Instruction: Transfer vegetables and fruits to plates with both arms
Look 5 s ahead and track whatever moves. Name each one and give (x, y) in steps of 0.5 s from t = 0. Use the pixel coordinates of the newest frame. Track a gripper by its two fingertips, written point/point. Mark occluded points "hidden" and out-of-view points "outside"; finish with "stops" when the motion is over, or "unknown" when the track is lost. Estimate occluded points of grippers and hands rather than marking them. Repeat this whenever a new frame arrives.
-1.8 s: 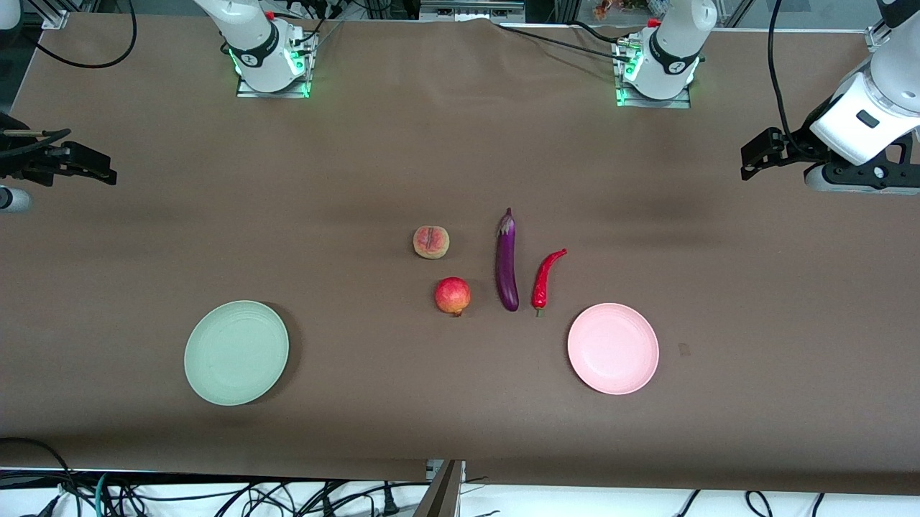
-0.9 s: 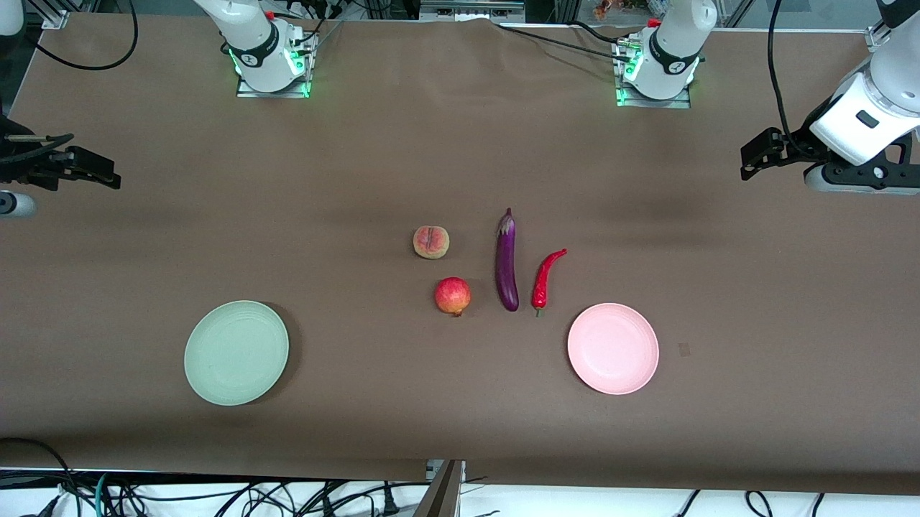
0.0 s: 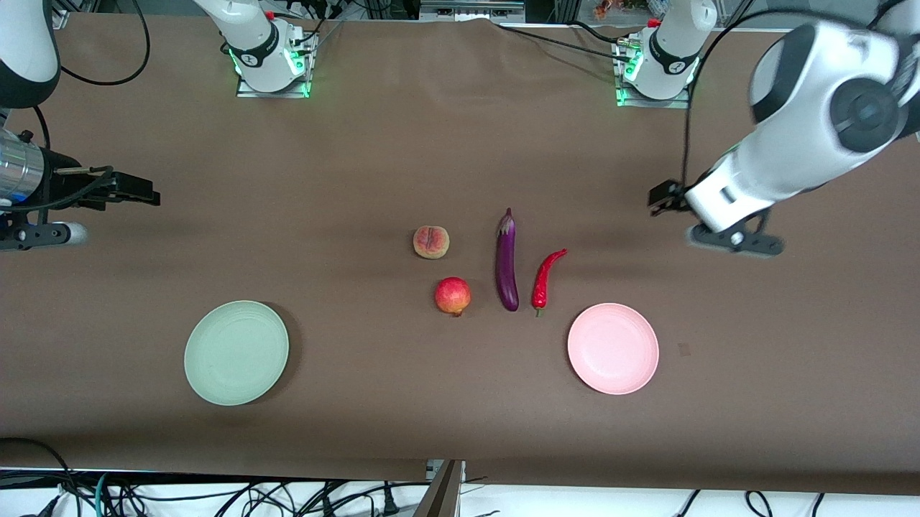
peach: (431, 241) (431, 241) (431, 241) (431, 241) (432, 241) (433, 242) (435, 242) (399, 258) (301, 297) (216, 334) (213, 344)
red chili pepper: (545, 279) (545, 279) (545, 279) hidden hidden hidden hidden hidden hidden (599, 343) (599, 343)
robot's left gripper: (652, 213)/(701, 221) (569, 265)/(611, 272) (534, 278)/(573, 283) (525, 281)/(554, 284) (547, 289)/(557, 290) (589, 288)/(600, 288) (602, 334)/(612, 335) (592, 341)/(605, 343) (577, 317)/(617, 322) (506, 254)/(545, 263) (485, 259)/(520, 268)
robot's right gripper: (108, 205)/(157, 201) (173, 227)/(217, 220) (268, 256)/(308, 252) (355, 250)/(394, 249) (397, 254)/(434, 256) (414, 247)/(450, 249) (417, 241)/(452, 243) (407, 252)/(439, 253) (267, 304)/(302, 300) (196, 340)/(230, 330) (193, 351)/(226, 340)

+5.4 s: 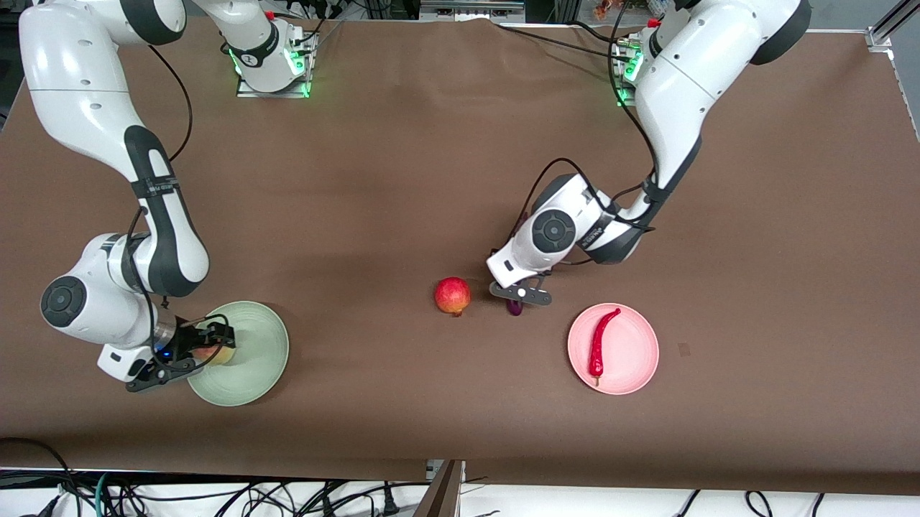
peach: (214, 348) (256, 355) (256, 374) (250, 381) stops
red pomegranate: (453, 296) (453, 296) (453, 297) (455, 298) (451, 302) (396, 317) (289, 341) (246, 336) (231, 337) stops
purple eggplant: (512, 266) (575, 294) (615, 323) (617, 332) stops
robot's left gripper: (504, 267)/(520, 271) (558, 292)/(575, 294) (619, 331)/(636, 335) (605, 332)/(635, 340) (637, 319)/(681, 329) (724, 262)/(780, 266) (785, 192)/(843, 189) (744, 173)/(800, 173) stops
robot's right gripper: (192, 358)/(231, 345) (284, 332)/(322, 325) (395, 305)/(433, 305) (436, 296)/(473, 298) (437, 303)/(470, 303) (386, 327)/(420, 329) (269, 354)/(305, 347) (226, 343)/(259, 332) (210, 349)/(248, 336) (170, 332)/(215, 316) (104, 255)/(160, 244)

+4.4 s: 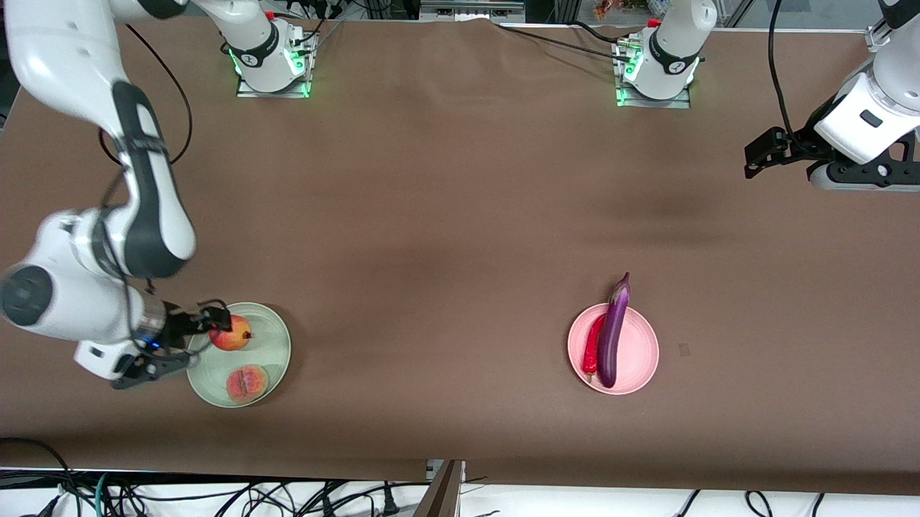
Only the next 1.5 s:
robot's right gripper: (182, 341)/(225, 326) (114, 268)/(168, 254) (100, 205)/(158, 201) (80, 175)/(141, 172)

